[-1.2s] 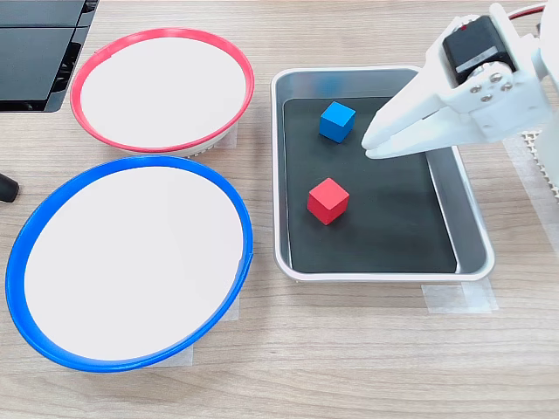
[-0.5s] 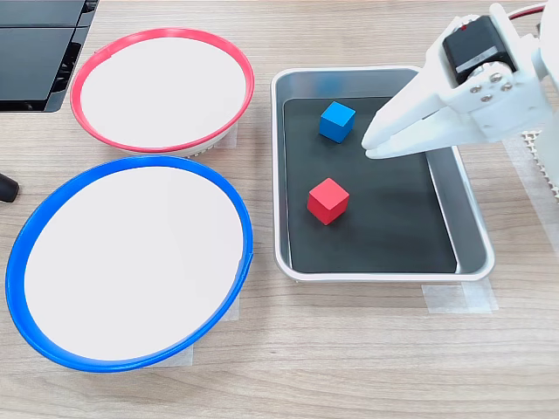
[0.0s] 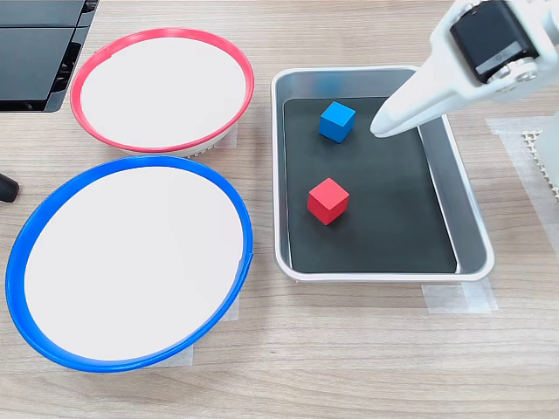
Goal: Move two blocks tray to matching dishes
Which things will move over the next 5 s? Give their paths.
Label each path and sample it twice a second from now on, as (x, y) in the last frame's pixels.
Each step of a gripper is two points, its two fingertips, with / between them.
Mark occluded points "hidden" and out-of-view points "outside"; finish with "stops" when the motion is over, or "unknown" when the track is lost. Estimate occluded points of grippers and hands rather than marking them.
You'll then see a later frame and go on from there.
red block: (328, 201) (328, 201) (302, 163) (246, 108) (201, 110) (156, 113) (156, 113) hidden hidden hidden (156, 113)
blue block: (337, 121) (337, 121) hidden (337, 121) (337, 121) (337, 121) (339, 119) (290, 159) (208, 226) (145, 275) (151, 264)
gripper: (380, 125)/(380, 125) (340, 183)/(323, 203) (335, 195)/(329, 203) (210, 41)/(199, 43) (192, 92)/(168, 107) (370, 74)/(359, 89) (340, 106)/(324, 128) (330, 110)/(325, 117) (165, 143)/(150, 147) (104, 233)/(63, 255) outside

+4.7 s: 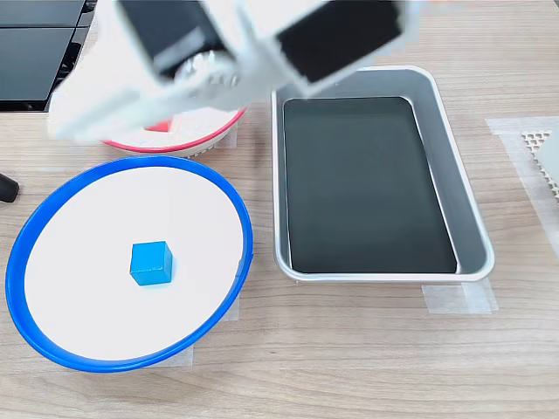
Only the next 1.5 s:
gripper: (73, 151)/(62, 150) (310, 81)/(310, 81) (375, 142)/(372, 139) (376, 143)/(375, 142)

